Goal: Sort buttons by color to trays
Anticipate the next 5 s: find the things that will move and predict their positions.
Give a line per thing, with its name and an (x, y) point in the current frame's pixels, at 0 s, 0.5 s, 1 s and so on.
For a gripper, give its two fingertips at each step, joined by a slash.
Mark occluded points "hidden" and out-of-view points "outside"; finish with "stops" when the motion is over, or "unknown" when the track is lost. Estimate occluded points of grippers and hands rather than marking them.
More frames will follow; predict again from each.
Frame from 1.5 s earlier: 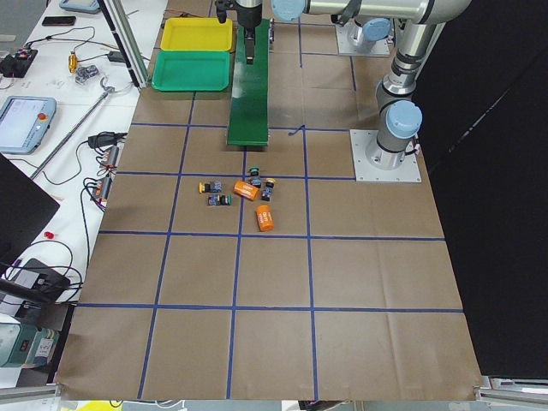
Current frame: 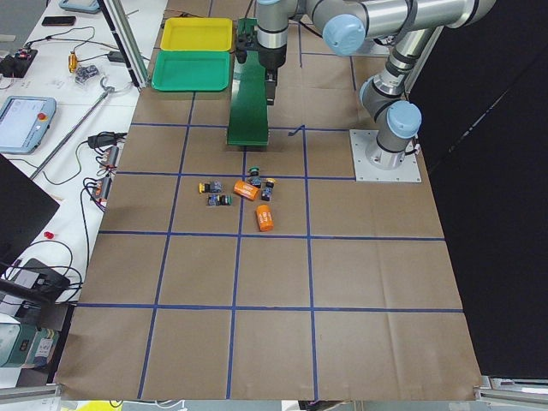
orange cylinder: (265, 218) (265, 218) (265, 218) (265, 218) (265, 218) (265, 218) (265, 218) (264, 219) (255, 216) (243, 172) (239, 141)
robot's left gripper: (269, 103)/(270, 84) (294, 160)/(302, 138) (298, 202)/(316, 181) (279, 200)/(302, 185) (256, 212)/(281, 202) (254, 217)/(278, 210) (254, 221)/(277, 215) (252, 223)/(272, 220) (249, 220)/(262, 219) (235, 179)/(248, 179) (233, 135)/(246, 135)

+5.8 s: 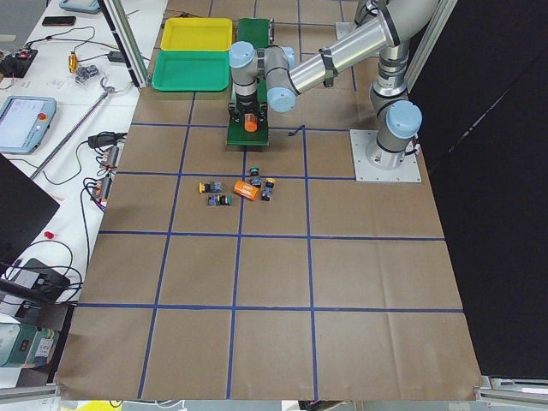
orange cylinder: (250, 121) (251, 112) (251, 103) (252, 94) (252, 87) (253, 80) hidden hidden hidden (254, 50) (254, 45)
green push button: (254, 176) (254, 176) (254, 176) (254, 176) (254, 176) (253, 170) (250, 142) (249, 128) (248, 120) hidden hidden
robot's left gripper: (243, 126)/(259, 125) (235, 136)/(258, 133) (242, 158)/(265, 153) (248, 169)/(270, 167) (248, 176)/(265, 175) (249, 170)/(258, 170) (246, 140)/(255, 139) (246, 121)/(254, 120) (240, 119)/(255, 118) (233, 130)/(256, 125) (230, 159)/(251, 149)
robot's right gripper: outside outside (280, 12)/(261, 9) (273, 14)/(252, 11) (275, 15)/(255, 14) stops

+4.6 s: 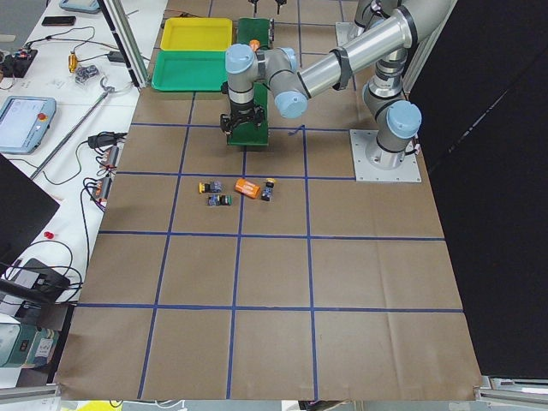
orange cylinder: (254, 50) (255, 43) (255, 37) (255, 31) hidden hidden hidden hidden (260, 12) (262, 12) (265, 13)
orange cylinder: (247, 187) (247, 187) (247, 187) (248, 189) (248, 177) (247, 157) (249, 140) (251, 123) (252, 109) (253, 100) (253, 92)
green push button: hidden hidden (252, 93) (252, 86) (253, 78) (253, 71) hidden hidden hidden (213, 47) (202, 64)
robot's left gripper: (233, 137)/(255, 130) (230, 169)/(250, 158) (237, 186)/(255, 172) (240, 195)/(256, 181) (243, 191)/(252, 183) (240, 158)/(251, 152) (243, 126)/(255, 124) (248, 115)/(259, 114) (243, 117)/(260, 116) (240, 145)/(260, 139) (249, 170)/(269, 162)
robot's right gripper: (278, 16)/(257, 14) (279, 16)/(259, 15) (279, 17)/(258, 16) (273, 23)/(253, 21) (264, 51)/(243, 48) (264, 71)/(245, 70) (265, 65)/(247, 65) (260, 60)/(251, 60) (248, 48)/(239, 47) (219, 51)/(211, 49) (214, 56)/(196, 52)

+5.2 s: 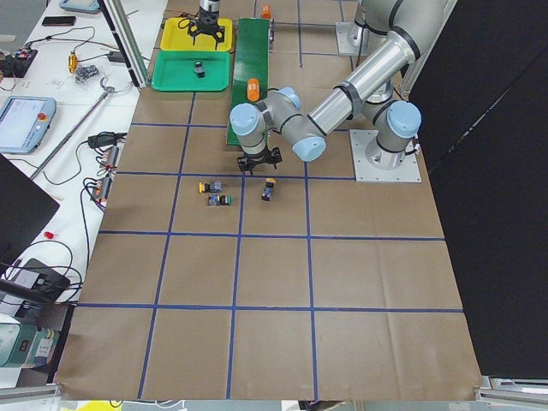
orange cylinder: (253, 90) (253, 82) (253, 75) (254, 67) (254, 60) (255, 53) (255, 47) (255, 40) (256, 34) (256, 27) hidden
yellow push button: (268, 189) (268, 189) (268, 189) (266, 189) (265, 189) (257, 165) (249, 137) (246, 120) hidden hidden hidden
robot's left gripper: (253, 173)/(274, 167) (263, 181)/(284, 182) (263, 185)/(284, 188) (260, 190)/(281, 193) (262, 192)/(272, 194) (257, 180)/(265, 181) (248, 143)/(256, 142) (245, 127)/(253, 127) (240, 129)/(256, 127) (224, 142)/(247, 136) (209, 163)/(230, 152)
robot's right gripper: (216, 52)/(196, 47) (241, 26)/(220, 25) (265, 15)/(245, 16) (268, 17)/(247, 17) stops

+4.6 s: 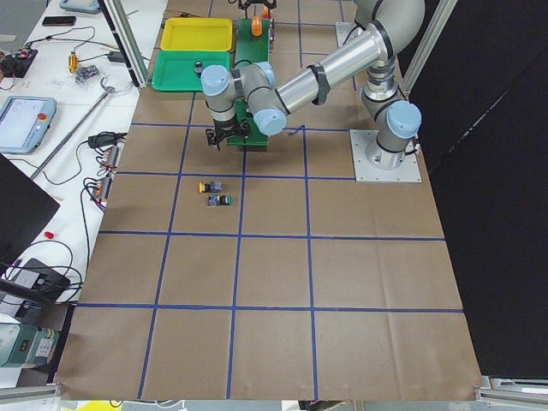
orange cylinder: (256, 26) hidden hidden hidden hidden hidden hidden (258, 12) stops
yellow push button: hidden hidden hidden (251, 81) (251, 75) (252, 67) hidden hidden hidden hidden (211, 22)
yellow push button: (210, 187) (210, 187) (210, 187) (210, 187) (209, 184) (207, 181) (221, 155) (237, 125) (243, 117) (247, 114) hidden
robot's left gripper: (221, 148)/(244, 142) (204, 168)/(224, 156) (203, 183)/(214, 166) (205, 191)/(214, 173) (208, 194)/(216, 177) (209, 188)/(212, 180) (214, 153)/(220, 147) (232, 123)/(240, 120) (247, 122)/(256, 121) (242, 120)/(262, 119) (233, 140)/(255, 133)
robot's right gripper: (269, 20)/(248, 20) (267, 20)/(247, 20) (267, 25)/(246, 25) (263, 35)/(243, 34) (262, 53)/(242, 51) (265, 65)/(245, 64) (262, 64)/(246, 64) (254, 57)/(245, 56) (246, 43)/(239, 42) (225, 22)/(218, 21) (216, 25)/(209, 23)

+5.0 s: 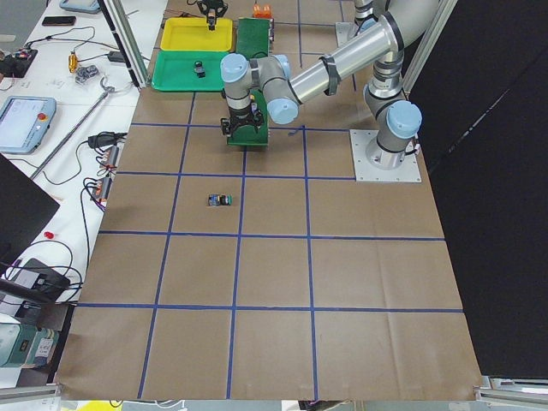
yellow push button: (211, 21) (207, 29) (203, 37) stops
yellow push button: hidden hidden (252, 88) (252, 81) (252, 74) (253, 67) (244, 52) (233, 35) (223, 19) (219, 28) (219, 33)
green push button: (219, 200) (219, 200) (219, 200) (219, 200) (219, 199) (218, 196) (226, 172) (236, 145) (246, 119) (249, 112) (250, 105)
robot's left gripper: (234, 139)/(256, 132) (217, 161)/(236, 147) (205, 187)/(217, 168) (207, 205)/(217, 185) (211, 208)/(218, 193) (211, 200)/(214, 193) (213, 164)/(220, 159) (228, 121)/(236, 119) (245, 110)/(253, 109) (242, 109)/(257, 108) (241, 94)/(262, 86)
robot's right gripper: (216, 25)/(209, 23) (227, 15)/(208, 12) (243, 20)/(223, 18) (258, 39)/(238, 38) (266, 63)/(246, 62) (267, 71)/(249, 71) (256, 63)/(247, 63) (247, 44)/(239, 43) (229, 20)/(220, 19) (225, 21)/(213, 19) (229, 10)/(211, 5)

